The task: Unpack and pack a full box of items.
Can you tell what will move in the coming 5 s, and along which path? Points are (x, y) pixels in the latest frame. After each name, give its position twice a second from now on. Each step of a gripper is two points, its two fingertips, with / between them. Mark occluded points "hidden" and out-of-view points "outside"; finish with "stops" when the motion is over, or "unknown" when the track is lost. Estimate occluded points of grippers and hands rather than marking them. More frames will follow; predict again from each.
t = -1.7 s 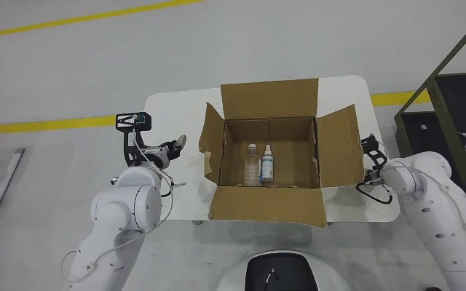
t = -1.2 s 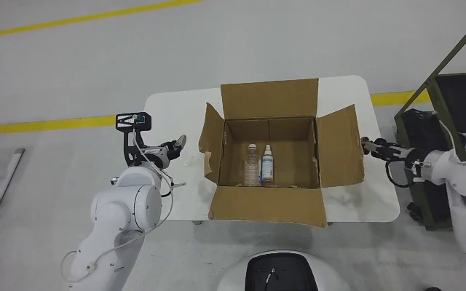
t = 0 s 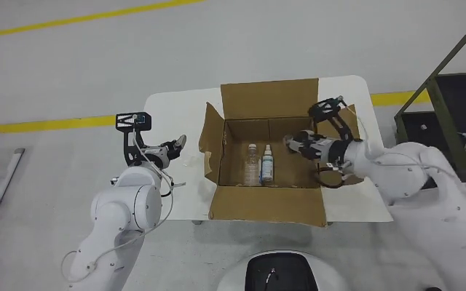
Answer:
metal flange: (289, 143) (286, 149) (283, 155) (282, 162) stops
robot's left gripper: (138, 141)/(188, 138) (138, 141)/(188, 138) (138, 141)/(188, 138) (138, 141)/(188, 138) (138, 141)/(188, 138) (138, 141)/(188, 138) (138, 141)/(188, 138) (138, 141)/(188, 138) (136, 140)/(185, 137) (182, 146)/(196, 151) (220, 152)/(221, 152)
robot's right gripper: (290, 144)/(296, 141) (282, 158)/(288, 156) (277, 161)/(289, 156) (272, 135)/(279, 133) (402, 86)/(402, 86) (399, 134)/(399, 134) (334, 136)/(334, 136) (293, 157)/(293, 156) (302, 142)/(303, 142) (305, 145)/(305, 145) (336, 107)/(336, 107)

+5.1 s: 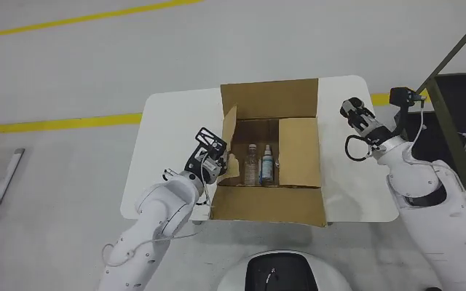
robot's left gripper: (225, 149)/(226, 150) (241, 158)/(242, 158) (239, 159)/(239, 159) (237, 156)/(240, 159) (209, 140)/(239, 163) (176, 139)/(218, 160) (177, 139)/(219, 161) (157, 172)/(195, 195) (188, 180)/(218, 215) (198, 154)/(231, 188) (193, 143)/(229, 168)
robot's right gripper: (343, 102)/(344, 102) (336, 92)/(337, 92) (317, 94)/(317, 94) (315, 96)/(315, 96) (313, 103)/(313, 103) (296, 119)/(296, 119) (286, 132)/(286, 132) (286, 132)/(286, 132) (285, 133)/(285, 133) (299, 115)/(299, 115) (294, 121)/(294, 121)

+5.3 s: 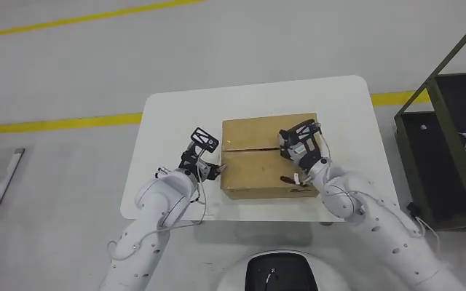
robot's left gripper: (191, 143)/(227, 167) (187, 143)/(224, 167) (183, 154)/(217, 176) (188, 148)/(224, 165) (178, 141)/(217, 149) (180, 130)/(220, 140) (193, 112)/(234, 126) (223, 99)/(264, 123) (261, 104)/(297, 137) (266, 99)/(303, 133) (203, 105)/(248, 125)
robot's right gripper: (278, 134)/(278, 134) (271, 138)/(271, 137) (271, 139)/(271, 138) (271, 139)/(271, 139) (273, 138)/(273, 138) (274, 139)/(274, 139) (279, 138)/(279, 138) (310, 124)/(311, 124) (358, 116)/(361, 116) (352, 115)/(367, 117) (297, 149)/(325, 126)

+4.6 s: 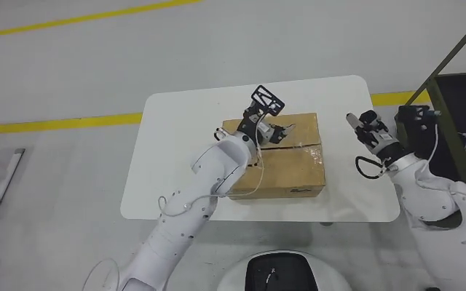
robot's left gripper: (256, 96)/(296, 129) (194, 110)/(240, 128) (190, 121)/(234, 136) (200, 123)/(242, 139) (211, 125)/(240, 137) (233, 135)/(240, 139) (242, 141)/(246, 144) (244, 142)/(251, 146) (256, 142)/(264, 149) (271, 142)/(279, 150) (291, 141)/(299, 151)
robot's right gripper: (345, 116)/(364, 116) (292, 153)/(323, 127) (284, 153)/(307, 132) (299, 135)/(299, 134) (307, 134)/(307, 134) (308, 138)/(309, 138) (308, 139)/(308, 139) (309, 142)/(320, 129) (337, 133)/(354, 120) (354, 131)/(376, 120) (361, 132)/(385, 122)

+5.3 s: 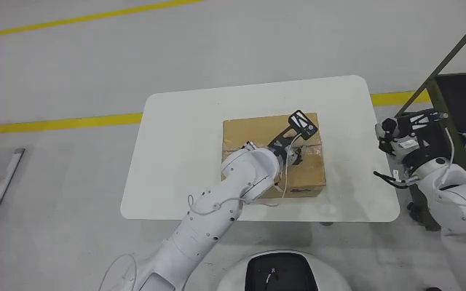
robot's left gripper: (294, 137)/(304, 148) (247, 132)/(247, 133) (170, 147)/(171, 147) (140, 153)/(182, 156) (137, 153)/(184, 157) (137, 153)/(184, 157) (137, 153)/(184, 157) (137, 153)/(184, 157) (139, 154)/(186, 158) (158, 147)/(199, 153) (186, 153)/(186, 153)
robot's right gripper: (373, 126)/(385, 123) (358, 114)/(359, 113) (271, 139)/(271, 139) (228, 140)/(228, 140) (238, 139)/(239, 139) (255, 139)/(255, 139) (280, 139)/(280, 139) (301, 138)/(302, 138) (317, 138)/(317, 137) (344, 120)/(344, 120) (376, 139)/(377, 139)

